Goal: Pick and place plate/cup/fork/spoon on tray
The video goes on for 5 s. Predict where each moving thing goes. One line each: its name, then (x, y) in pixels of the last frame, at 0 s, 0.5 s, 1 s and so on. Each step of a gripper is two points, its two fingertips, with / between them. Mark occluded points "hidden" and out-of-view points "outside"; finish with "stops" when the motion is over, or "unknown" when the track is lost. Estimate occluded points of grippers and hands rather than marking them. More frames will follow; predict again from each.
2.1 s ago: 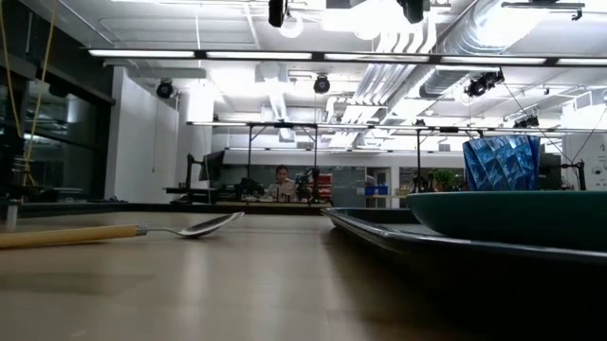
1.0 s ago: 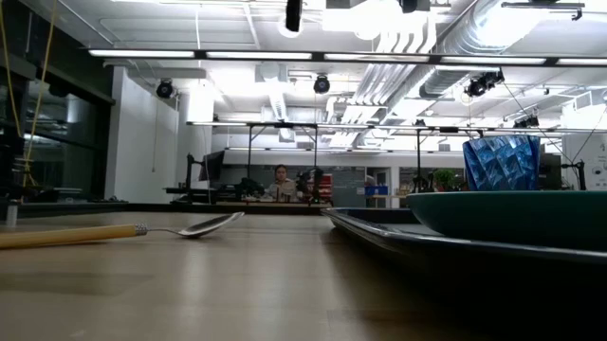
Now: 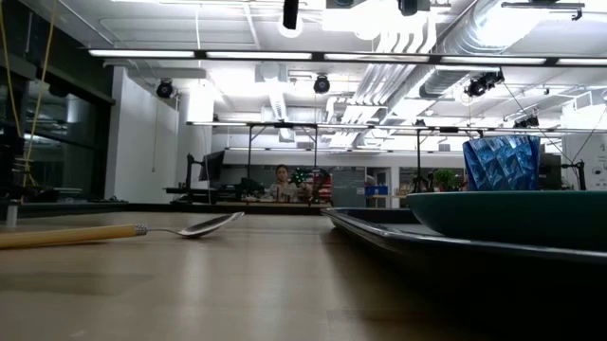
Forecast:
metal fork: hidden hidden (411, 17) (393, 19) (367, 22) (349, 25) (349, 29) (339, 33) (330, 34) (325, 36) (319, 39)
robot's left gripper: outside outside outside outside (303, 5)/outside (323, 24)/outside (333, 31)/(343, 6) (321, 46)/(337, 32) (317, 64)/(336, 41) (326, 48)/(333, 41) (326, 48)/(327, 47)
robot's right gripper: outside outside outside outside outside (358, 1)/(358, 1) (359, 1)/(359, 1) (345, 18)/(345, 18) outside (337, 6)/(337, 6) (334, 7)/(334, 7)

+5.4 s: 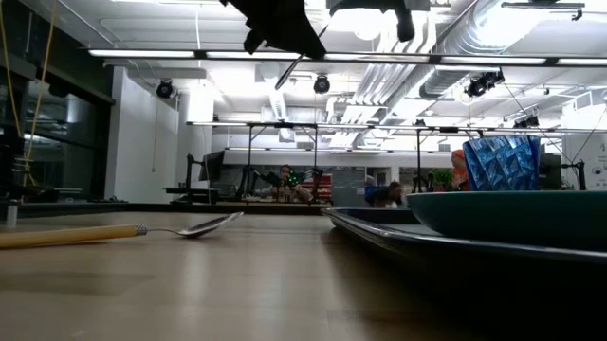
dark rectangular tray: (512, 248) (512, 248) (512, 248) (512, 248) (512, 248) (512, 248) (512, 248) (512, 248) (512, 248) (512, 248) (495, 252)
robot's left gripper: (322, 55)/(322, 55) outside outside outside outside outside outside outside outside stops
robot's right gripper: outside/(337, 6) outside outside outside outside outside outside outside outside outside outside

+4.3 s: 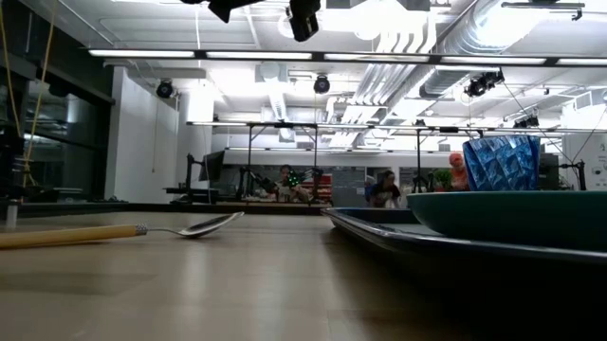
dark rectangular tray: (512, 248) (512, 248) (469, 259) (426, 269) (490, 252) (512, 242) stops
teal plate: (543, 218) (543, 218) (532, 220) (522, 221) (529, 216) (541, 214) stops

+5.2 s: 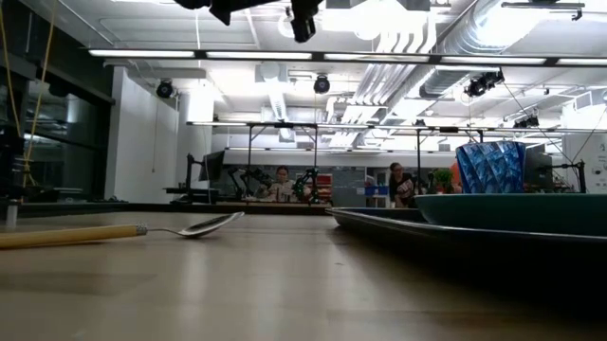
spoon with wooden handle: (120, 231) (120, 231) (120, 231) (120, 231) (120, 231) (118, 229) (209, 91) (316, 63) (331, 59) (352, 59) (383, 66)
robot's left gripper: outside outside (222, 33)/outside (104, 165)/(119, 133) (117, 224)/(130, 224) (126, 237)/(128, 239) (211, 100)/(211, 98) (312, 73)/(312, 73) (330, 65)/(331, 65) (336, 64)/(337, 63) (337, 65)/(339, 62)
robot's right gripper: outside outside outside outside outside/(532, 1) outside/(533, 1) outside (419, 15)/(440, 46) (390, 18)/(414, 54) (387, 26)/(408, 56) (403, 47)/(404, 49)

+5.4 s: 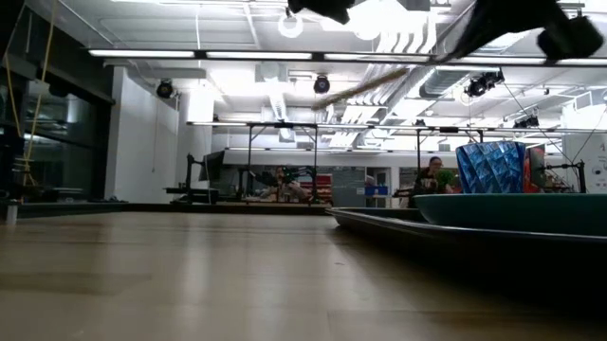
spoon with wooden handle: (408, 71) (564, 39) hidden hidden hidden hidden hidden hidden hidden hidden hidden
dark rectangular tray: (512, 242) (512, 242) (512, 242) (512, 242) (512, 242) (512, 242) (512, 242) (512, 242) (512, 242) (498, 240) (463, 236)
teal plate: (539, 214) (539, 214) (539, 214) (539, 214) (539, 214) (539, 214) (539, 214) (539, 214) (539, 214) (521, 213) (475, 211)
blue faceted cup: (490, 182) (490, 182) (490, 182) (490, 182) (490, 182) (490, 182) (490, 182) (490, 182) (490, 182) (474, 183) (437, 184)
robot's left gripper: (347, 24)/(351, 8) outside outside outside outside outside outside (339, 96)/(334, 87) (379, 185)/(379, 184) (336, 219)/(336, 219) (308, 224)/(308, 224)
robot's right gripper: (452, 56)/(452, 56) outside outside outside outside outside outside outside outside outside outside

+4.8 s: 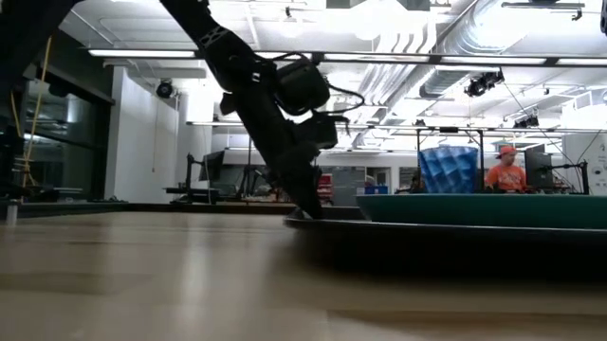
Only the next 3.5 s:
spoon with wooden handle: hidden hidden (583, 34) (599, 70) (536, 27) (512, 158) (509, 176) (514, 196)
dark rectangular tray: (476, 239) (444, 233) stops
teal plate: (493, 212) (448, 210) stops
blue faceted cup: (449, 184) (420, 185) stops
robot's left gripper: (318, 223)/(318, 223) (305, 210)/(305, 210) (325, 132)/(325, 132) outside outside outside outside outside
robot's right gripper: outside outside outside outside outside (577, 106)/(577, 106) (600, 150)/(600, 150) (598, 164)/(601, 166)

